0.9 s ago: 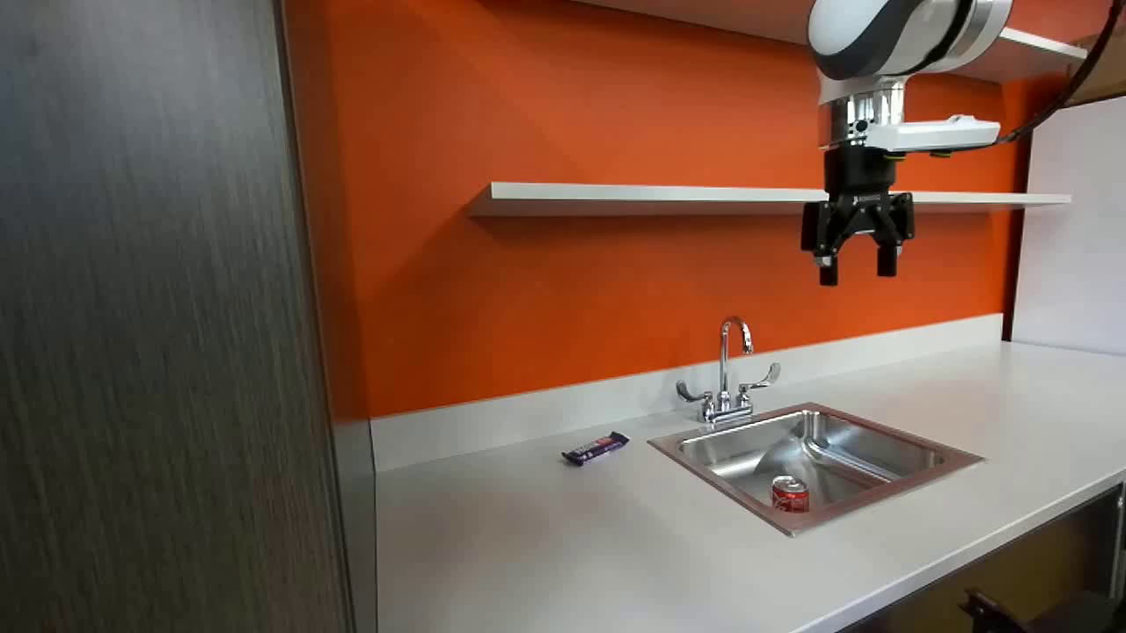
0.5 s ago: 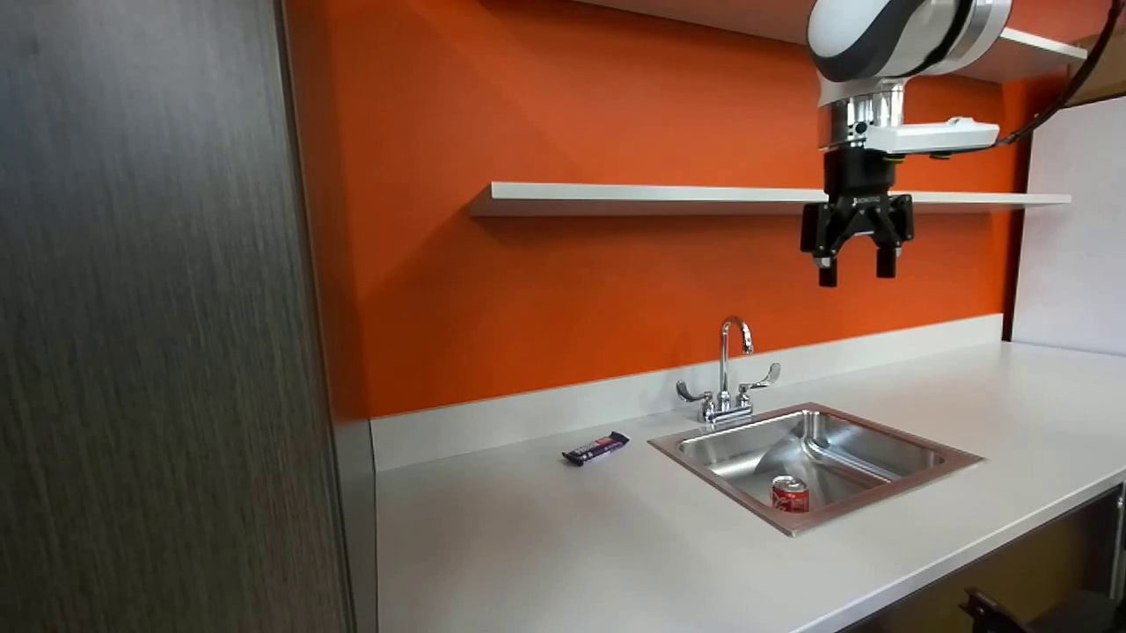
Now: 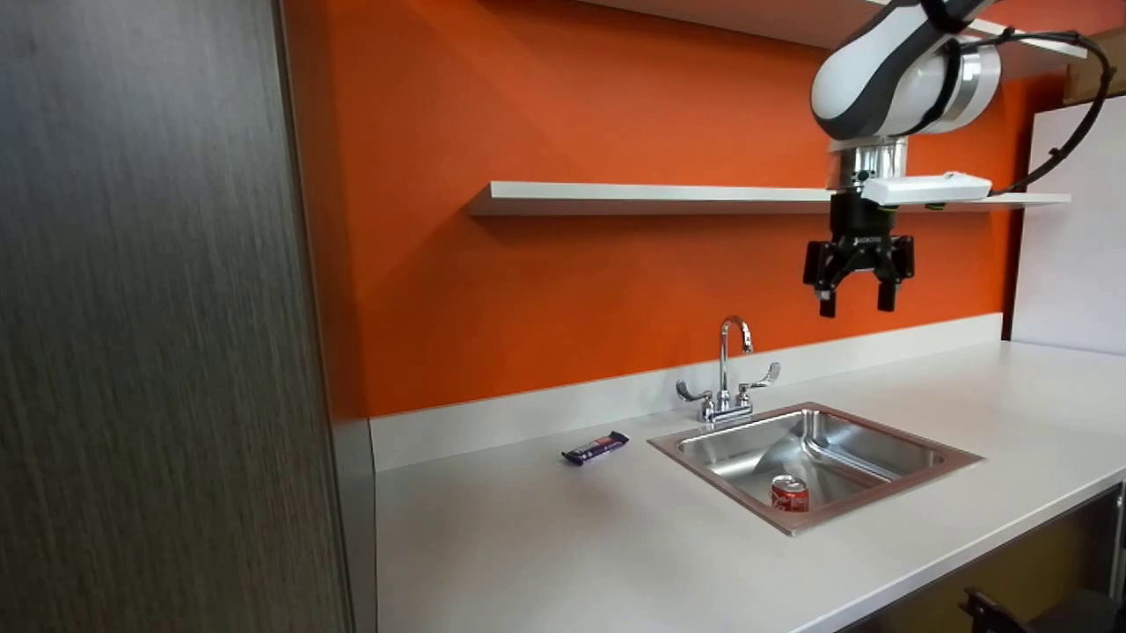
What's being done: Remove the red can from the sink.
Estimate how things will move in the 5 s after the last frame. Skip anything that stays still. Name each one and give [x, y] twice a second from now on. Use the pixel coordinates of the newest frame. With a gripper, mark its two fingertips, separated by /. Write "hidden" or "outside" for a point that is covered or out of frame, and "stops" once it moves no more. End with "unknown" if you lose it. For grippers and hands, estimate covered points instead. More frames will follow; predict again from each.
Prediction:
gripper: [882, 311]/[832, 318] [869, 355]/[821, 363] [862, 395]/[815, 405] [874, 436]/[827, 447] [866, 464]/[821, 476] [828, 461]/[787, 474] [807, 471]/[768, 486] [809, 474]/[769, 490] [815, 480]/[775, 495] stops

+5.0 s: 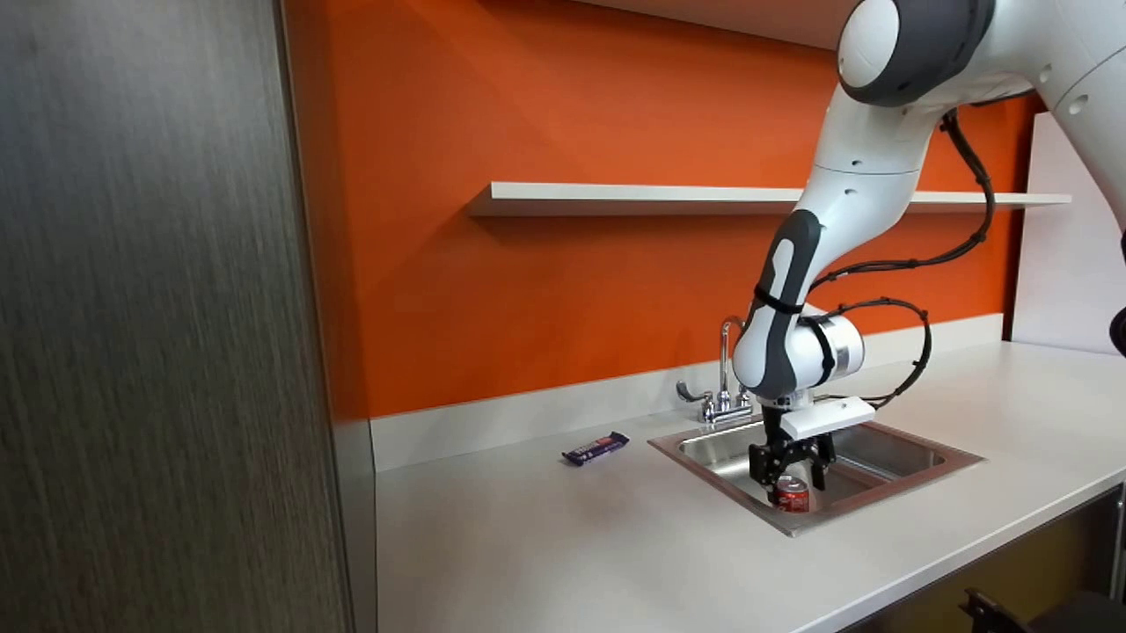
red soda can: [790, 510] [791, 509] [785, 499] [779, 462] [767, 436] [737, 432] [699, 454] [689, 472] [695, 482] stops
gripper: [816, 488]/[776, 504] [809, 495]/[782, 505] [802, 485]/[775, 495] [796, 449]/[769, 458] [786, 418]/[759, 427] [755, 412]/[729, 423] [711, 432]/[686, 446] [703, 448]/[679, 464] [709, 458]/[684, 475] [712, 463]/[687, 480] [718, 453]/[680, 478]

